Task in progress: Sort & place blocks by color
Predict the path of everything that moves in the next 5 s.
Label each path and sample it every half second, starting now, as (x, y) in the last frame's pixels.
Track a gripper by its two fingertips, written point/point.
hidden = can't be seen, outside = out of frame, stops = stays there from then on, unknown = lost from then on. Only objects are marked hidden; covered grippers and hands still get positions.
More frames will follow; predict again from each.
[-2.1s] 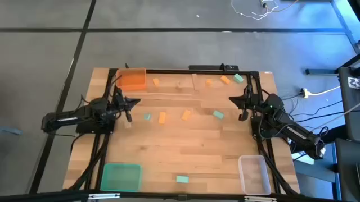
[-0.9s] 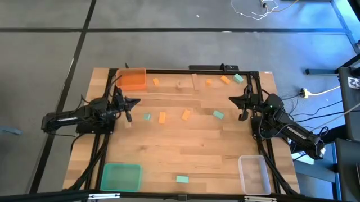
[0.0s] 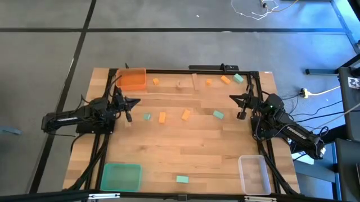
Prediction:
robot's right gripper: (229, 96)/(229, 96) (229, 98)/(229, 98) (234, 95)/(234, 95) (238, 102)/(238, 102) (236, 107)/(238, 106) (234, 108)/(238, 106) (233, 112)/(238, 110) (234, 114)/(239, 112) (230, 116)/(235, 114) (231, 117)/(234, 115) (228, 111)/(231, 108)

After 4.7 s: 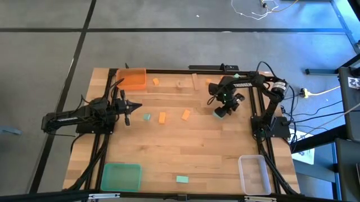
wooden arch block: (236, 115) (236, 118) (236, 120) (244, 132) (259, 155) (258, 166) (253, 170) stops
robot's left gripper: (142, 105)/(142, 105) (142, 103)/(142, 103) (144, 99)/(144, 99) (152, 98)/(152, 98) (156, 100)/(156, 100) (157, 104)/(157, 105) (157, 104)/(157, 104) (157, 104)/(157, 104) (157, 105)/(157, 105) (153, 108)/(153, 108) (153, 109)/(153, 109)
robot's right gripper: (230, 115)/(233, 113) (224, 108)/(227, 105) (221, 107)/(225, 105) (231, 135)/(235, 133) (255, 155)/(259, 153) (249, 170)/(253, 169) (248, 171)/(253, 169) (238, 168)/(243, 165) (222, 124)/(227, 121) (219, 104)/(225, 101) (219, 104)/(225, 101)

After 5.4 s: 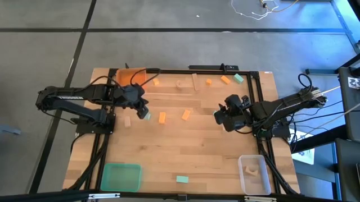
robot's left gripper: (148, 102)/(148, 102) (145, 104)/(148, 107) (146, 111)/(147, 116) (149, 116)/(148, 122) (149, 112)/(147, 117) (149, 111)/(148, 116) (150, 113)/(149, 118) (150, 112)/(148, 117) (149, 115)/(146, 120) stops

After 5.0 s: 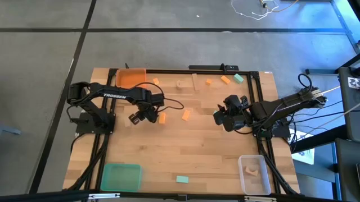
robot's left gripper: (150, 115)/(145, 118) (150, 115)/(145, 118) (148, 115)/(144, 118) (145, 117)/(141, 121) (145, 117)/(142, 119) (150, 115)/(147, 118) (154, 117)/(153, 121) (144, 142)/(144, 147) (127, 166)/(129, 171) (125, 170)/(127, 175) (126, 168)/(128, 174)
robot's right gripper: (218, 105)/(223, 102) (218, 105)/(223, 102) (218, 105)/(223, 102) (218, 105)/(223, 102) (218, 105)/(223, 102) (217, 110)/(222, 106) (207, 124)/(210, 118) (203, 127)/(204, 121) (203, 134)/(202, 127) (200, 129)/(199, 122) (200, 128)/(199, 121)

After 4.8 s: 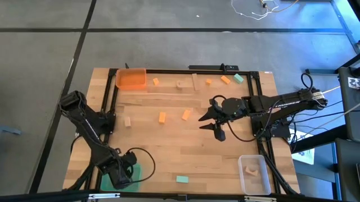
robot's left gripper: (125, 168)/(128, 174) (128, 166)/(131, 172) (138, 151)/(141, 157) (144, 140)/(146, 146) (144, 141)/(146, 147) (143, 142)/(145, 148) (143, 142)/(145, 149) (143, 142)/(145, 149) (148, 135)/(150, 142) (156, 128)/(159, 135) (167, 122)/(169, 129)
robot's right gripper: (199, 128)/(199, 121) (200, 129)/(199, 122) (208, 123)/(211, 119) (221, 112)/(225, 109) (221, 117)/(224, 112) (219, 117)/(222, 112) (220, 118)/(222, 113) (220, 117)/(220, 115) (205, 121)/(205, 119) (185, 123)/(184, 121) (179, 125)/(179, 123)

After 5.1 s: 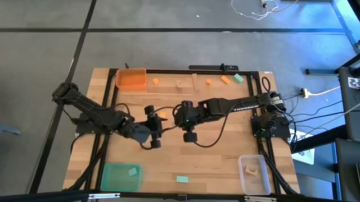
green rectangular block: hidden hidden hidden hidden (173, 125) (157, 126) (131, 159) hidden hidden hidden (125, 180)
robot's left gripper: (168, 120)/(170, 128) (174, 120)/(175, 128) (175, 119)/(176, 126) (175, 123)/(175, 125) (173, 124)/(173, 126) (154, 125)/(154, 127) (128, 155)/(128, 157) (119, 179)/(120, 180) (123, 177)/(124, 179) (123, 175)/(124, 179) (127, 163)/(129, 167)
robot's right gripper: (179, 126)/(179, 124) (178, 126)/(177, 124) (177, 126)/(177, 124) (177, 126)/(177, 124) (178, 127)/(178, 122) (184, 128)/(184, 122) (192, 116)/(192, 110) (191, 110)/(191, 104) (191, 110)/(191, 104) (192, 111)/(192, 105) (198, 107)/(199, 101)

